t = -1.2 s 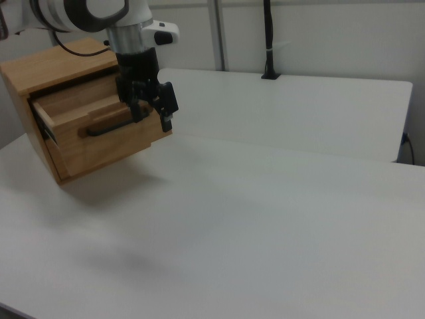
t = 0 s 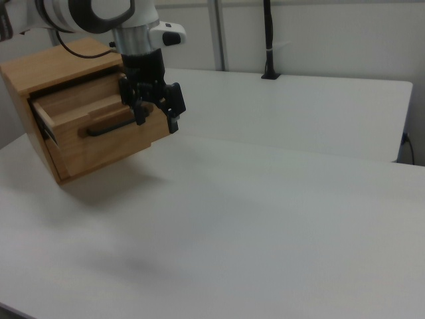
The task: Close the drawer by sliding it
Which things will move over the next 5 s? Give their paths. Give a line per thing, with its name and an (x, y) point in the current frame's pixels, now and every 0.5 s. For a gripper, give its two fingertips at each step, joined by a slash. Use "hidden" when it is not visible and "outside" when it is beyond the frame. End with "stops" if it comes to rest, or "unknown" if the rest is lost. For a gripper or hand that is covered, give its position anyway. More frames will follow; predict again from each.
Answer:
wooden drawer with black handle: (103, 120) (103, 120) (103, 120) (103, 120) (102, 119) (95, 113) (84, 104) (79, 99) (77, 97) stops
gripper: (173, 132)/(143, 124) (171, 132)/(136, 129) (160, 137)/(129, 141) (138, 147)/(135, 147) (135, 145)/(135, 145) (123, 132)/(123, 132) (107, 117)/(107, 117) (104, 113)/(103, 113) (99, 108)/(99, 108) (101, 104)/(100, 104) (122, 103)/(113, 104)

